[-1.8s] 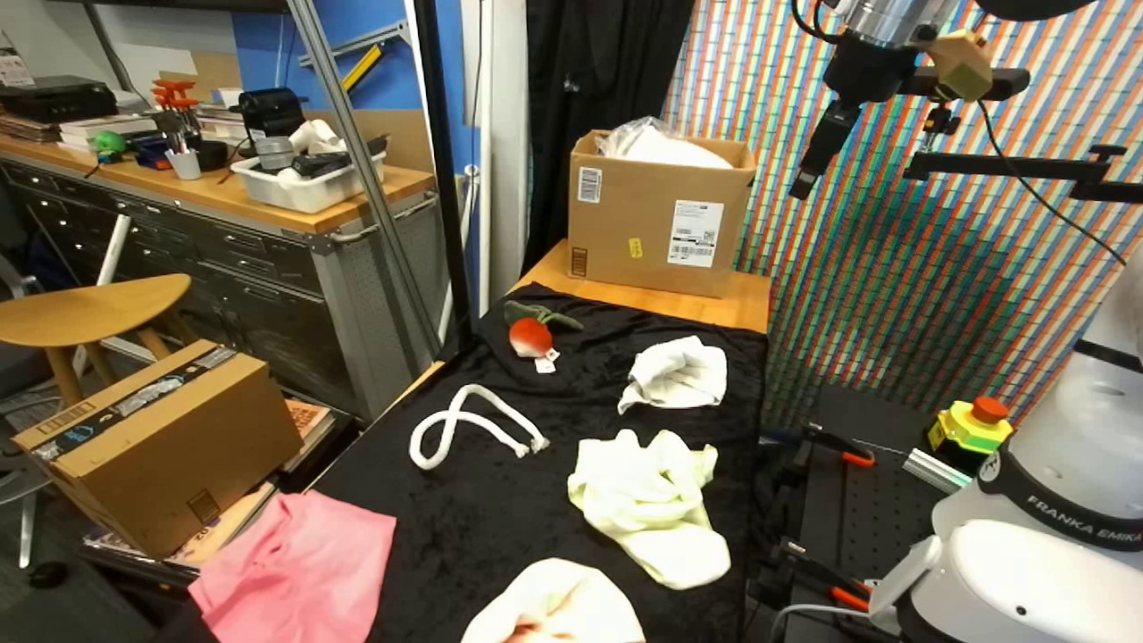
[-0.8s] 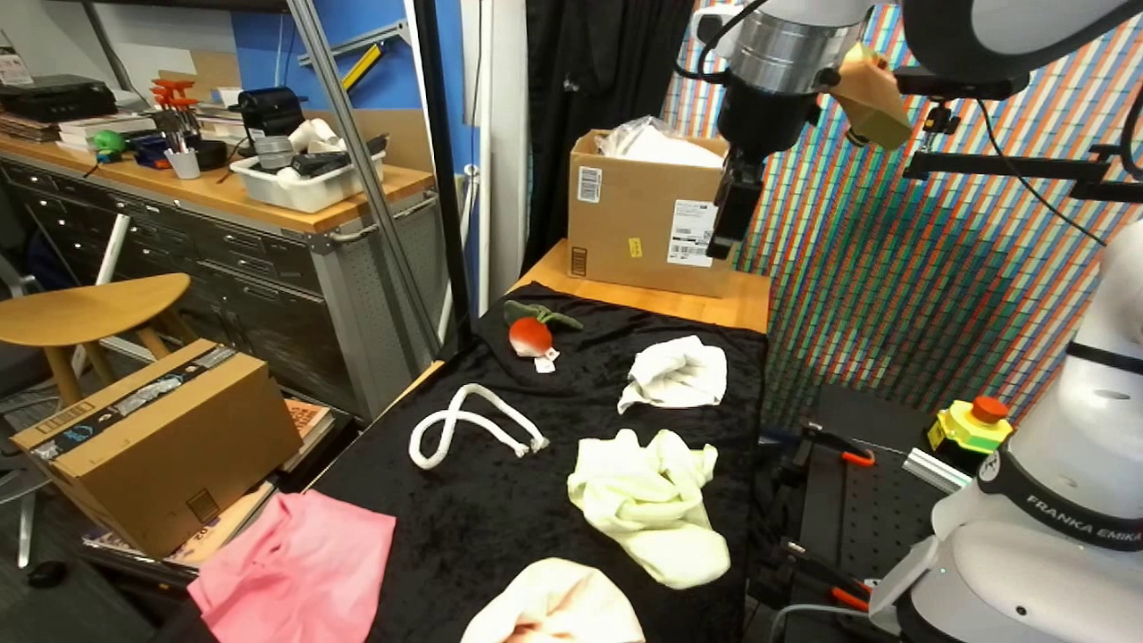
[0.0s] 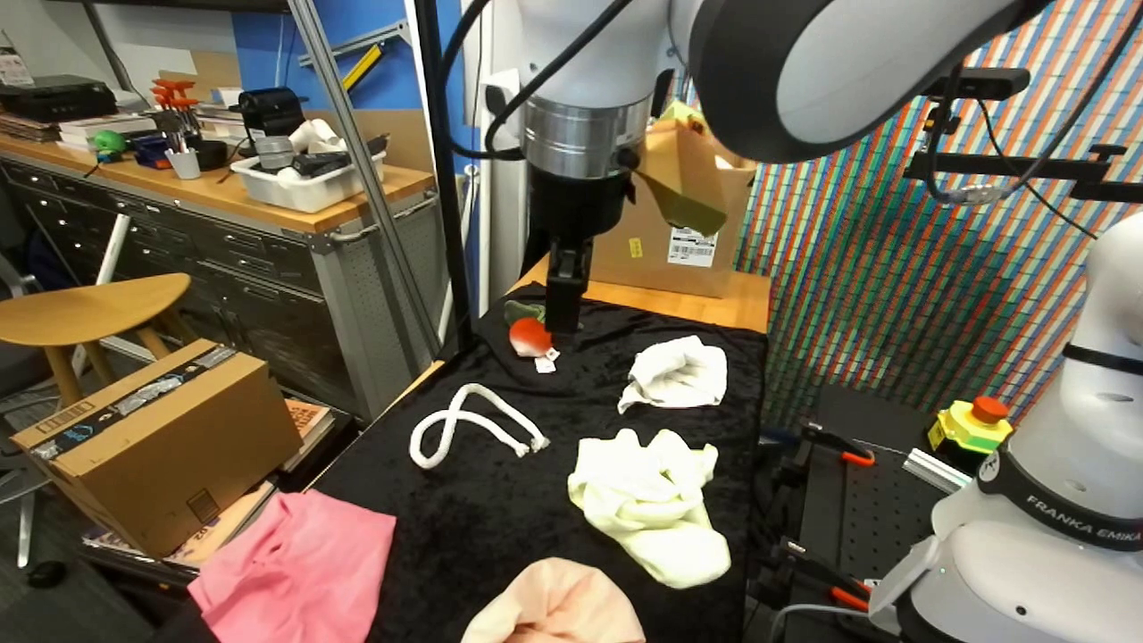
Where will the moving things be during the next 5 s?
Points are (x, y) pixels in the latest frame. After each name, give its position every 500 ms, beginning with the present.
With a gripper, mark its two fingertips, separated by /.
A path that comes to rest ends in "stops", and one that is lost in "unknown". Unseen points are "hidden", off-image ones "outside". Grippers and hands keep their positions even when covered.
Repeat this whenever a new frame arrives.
gripper: (574, 271)/(565, 333) (497, 323)/(479, 387) (447, 373)/(422, 443) (388, 383)/(353, 458) (369, 421)/(328, 495) (349, 483)/(306, 569) (342, 494)/(288, 576) (365, 500)/(319, 574) (374, 523)/(332, 597) (374, 533)/(328, 603) (375, 522)/(326, 585)

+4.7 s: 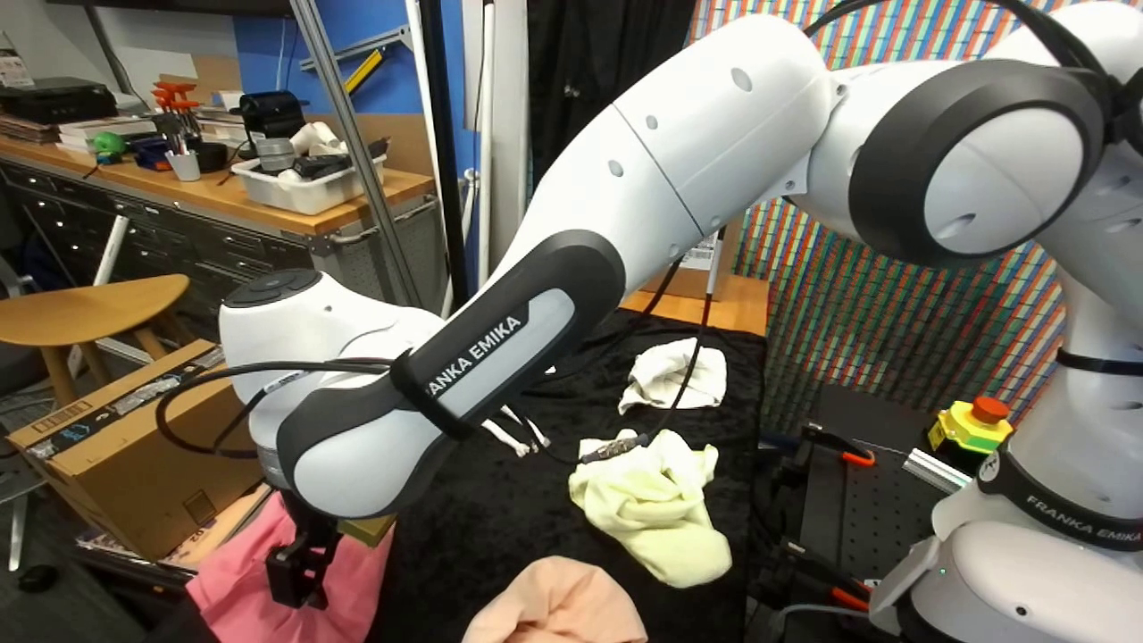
pink cloth: (296, 570) (296, 570) (296, 570) (296, 570) (296, 570) (296, 571) (295, 571) (289, 576) (279, 581) (270, 583) (279, 561)
gripper: (371, 530)/(322, 597) (383, 519)/(334, 580) (383, 527)/(335, 587) (379, 515)/(330, 572) (389, 499)/(343, 552) (392, 503)/(348, 555) (380, 517)/(332, 571) (372, 535)/(322, 591) (355, 557)/(315, 601) (340, 578)/(331, 588) (308, 558)/(303, 565)

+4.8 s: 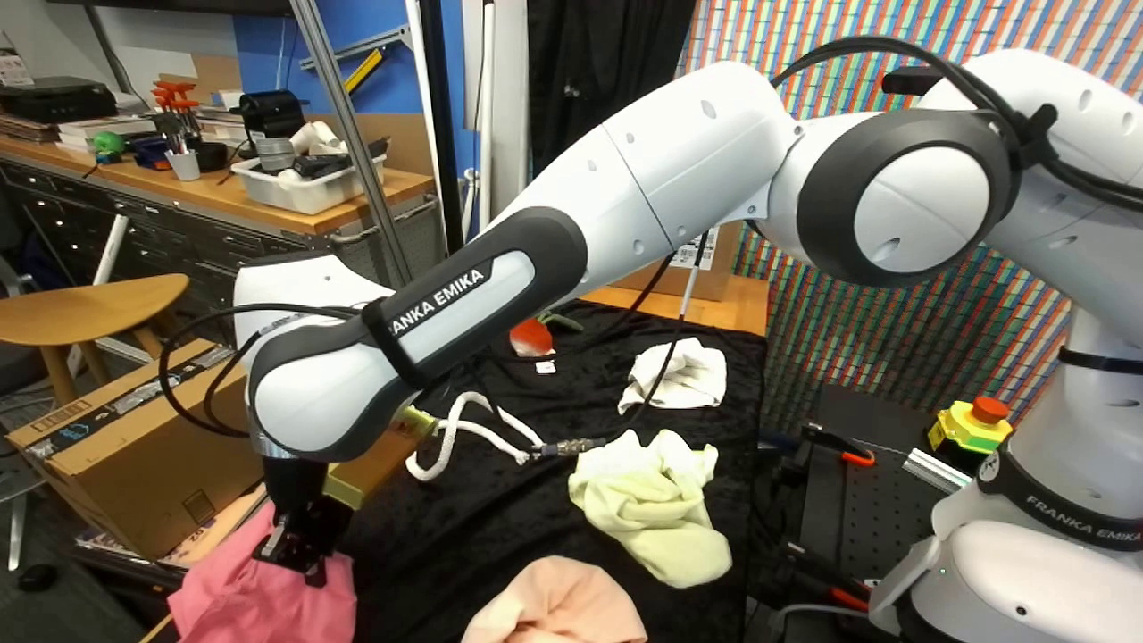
pink cloth: (264, 584) (302, 527) (339, 471) (417, 423) (456, 426) (480, 440) (488, 445) stops
gripper: (324, 573)/(321, 578) (288, 520)/(284, 524) (320, 417)/(315, 421) (413, 350)/(410, 352) (487, 345)/(479, 353) (533, 314)/(509, 339) (591, 302)/(560, 328) (600, 273)/(570, 297) (574, 272)/(548, 297) (552, 293)/(527, 317) (548, 310)/(523, 334)

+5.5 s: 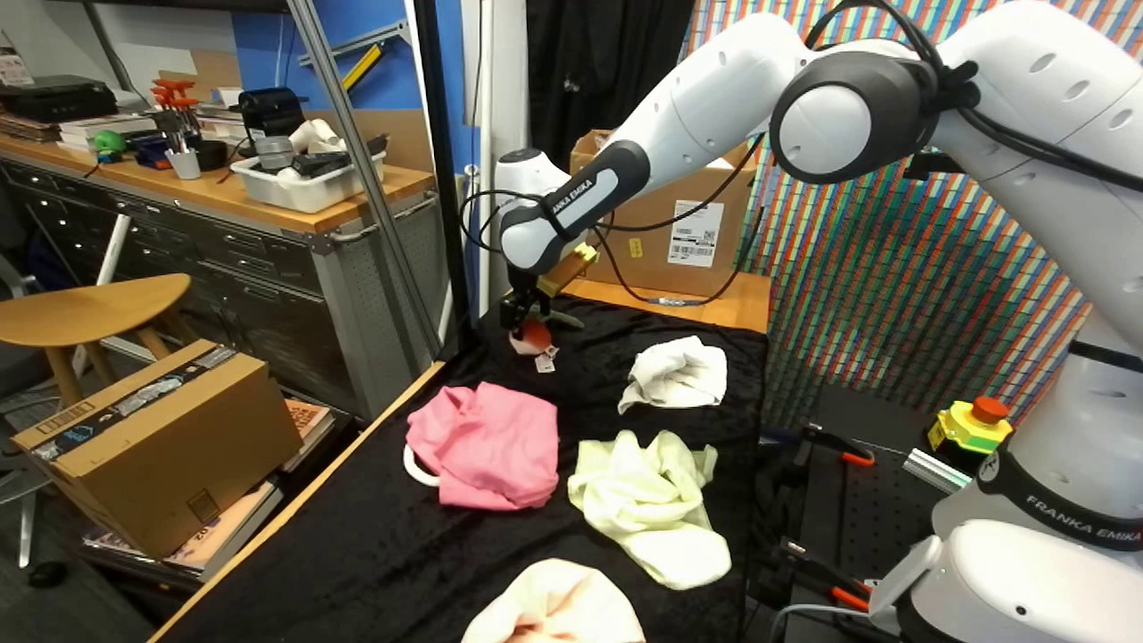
red plush radish: (534, 332) (534, 330) (534, 326) (536, 324) (542, 328) (535, 346) (521, 376) (518, 398) (509, 417) stops
gripper: (545, 313)/(520, 337) (539, 318)/(520, 335) (532, 322)/(526, 327) (535, 316)/(531, 320) (544, 312)/(540, 317) (533, 334)/(530, 340) (515, 365)/(511, 373) (519, 387)/(515, 395) (501, 406)/(496, 414) (504, 402)/(489, 427) (520, 370)/(492, 415)

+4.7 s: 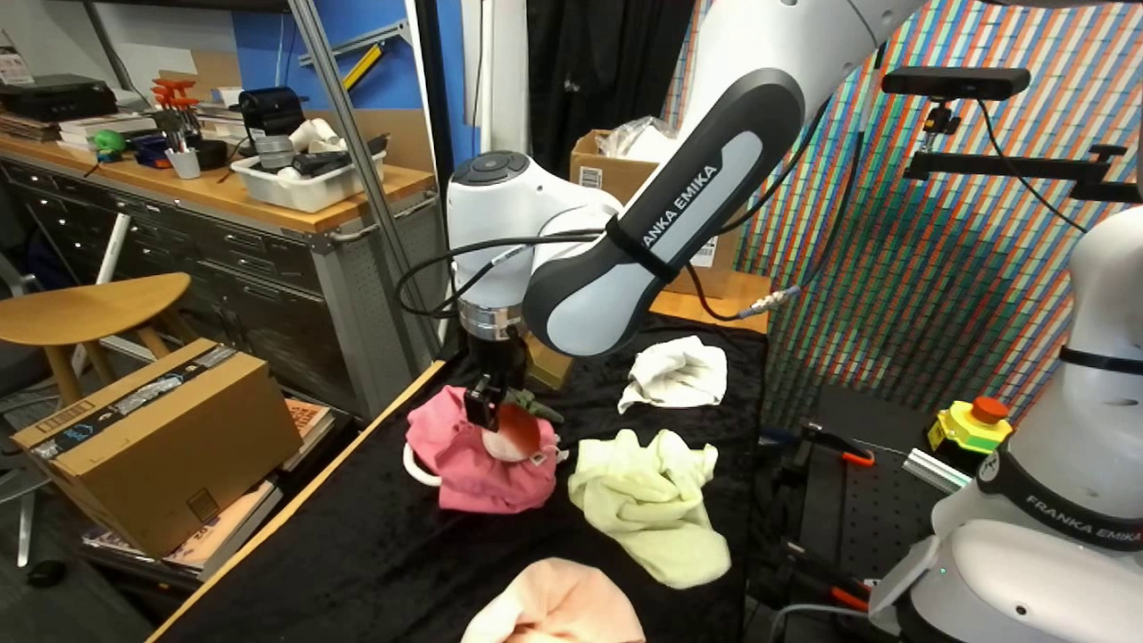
white cloth: (677, 373) (677, 373) (677, 373) (677, 373) (677, 373) (677, 373) (675, 373) (674, 373) (656, 371) (606, 357) (542, 341)
gripper: (513, 390)/(492, 426) (533, 353)/(505, 396) (597, 328)/(576, 366) (656, 319)/(646, 353) (681, 331)/(678, 362) (683, 344)/(682, 376) (670, 341)/(668, 371) (667, 354)/(665, 366) (633, 356)/(633, 357) (590, 311)/(589, 313) (533, 277)/(533, 279)

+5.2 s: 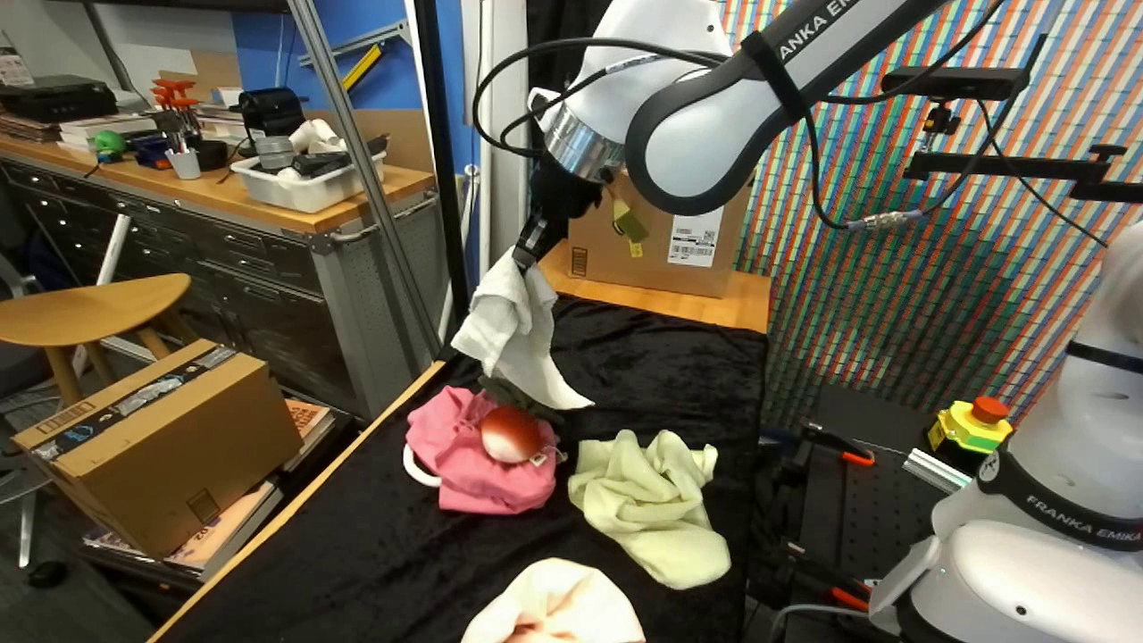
white cloth: (516, 336) (488, 380) (464, 418) stops
gripper: (514, 271)/(513, 273) (495, 284)/(493, 288) (500, 294)/(489, 325) (566, 324)/(550, 370) (602, 366)/(584, 413) (634, 421)/(607, 467) (662, 457)/(628, 499) (694, 475)/(660, 517) (683, 453)/(662, 498) (658, 441)/(642, 473) (646, 464)/(642, 471)

